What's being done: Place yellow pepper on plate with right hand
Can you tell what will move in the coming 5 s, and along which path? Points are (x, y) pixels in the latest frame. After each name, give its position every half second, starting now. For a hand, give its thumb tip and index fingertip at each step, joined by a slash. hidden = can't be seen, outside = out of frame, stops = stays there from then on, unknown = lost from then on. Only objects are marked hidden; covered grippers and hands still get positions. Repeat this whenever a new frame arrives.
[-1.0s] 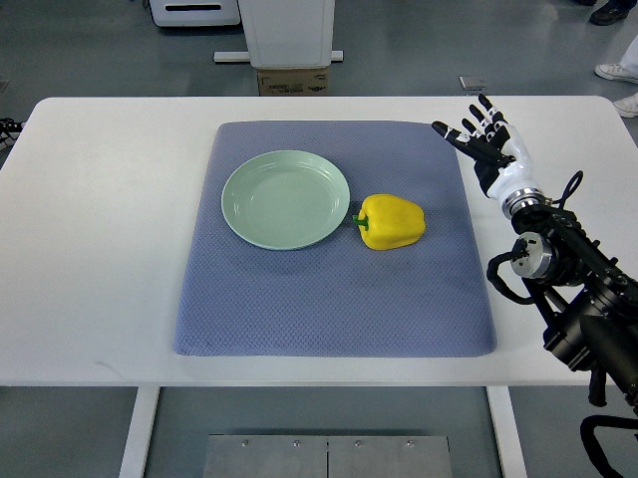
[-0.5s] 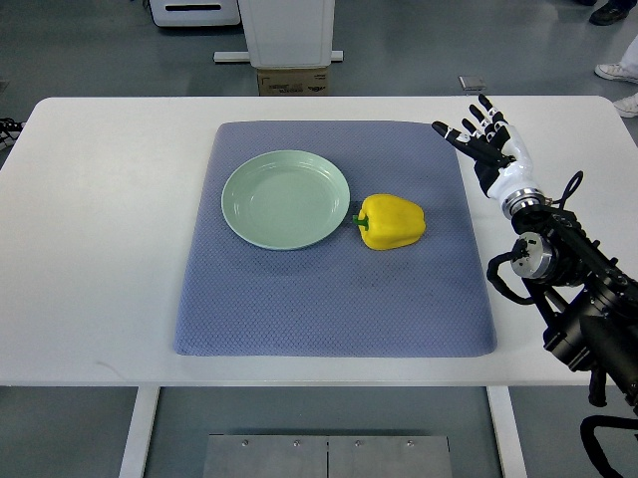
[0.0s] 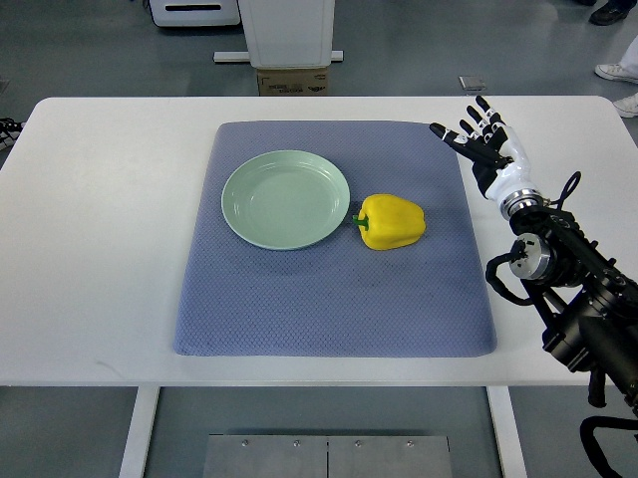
black and white robot hand: (431, 125)/(461, 122) (432, 124)/(462, 120) (432, 122)/(462, 118) (432, 127)/(462, 119) (432, 133)/(463, 120) (428, 144)/(456, 122) (410, 178)/(416, 128) (392, 211)/(375, 134) (389, 244)/(356, 159) (396, 248)/(364, 172) (391, 250)/(361, 181)

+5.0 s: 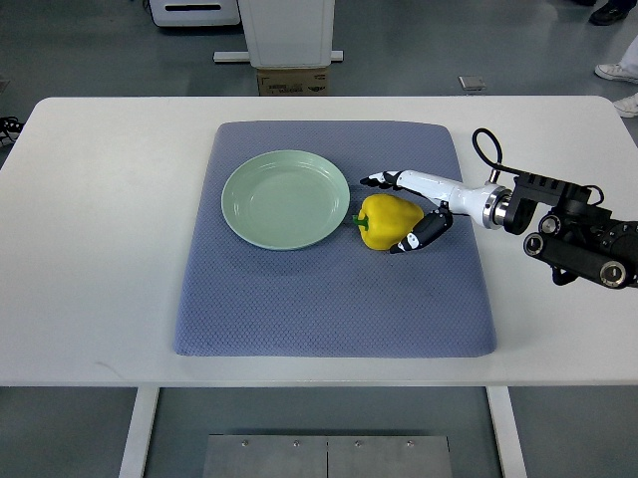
yellow bell pepper: (391, 221) (392, 221) (376, 186) (302, 177) (299, 182) (299, 189) (301, 200) (303, 208) stops
black and white robot hand: (391, 250)/(361, 181) (389, 246)/(367, 197) (371, 212)/(351, 161) (296, 204)/(280, 149) (292, 207)/(277, 153) (292, 215)/(277, 162) (295, 225)/(280, 173) (299, 229)/(279, 152) (302, 198)/(293, 112) (359, 148)/(381, 78) (413, 118)/(449, 89)

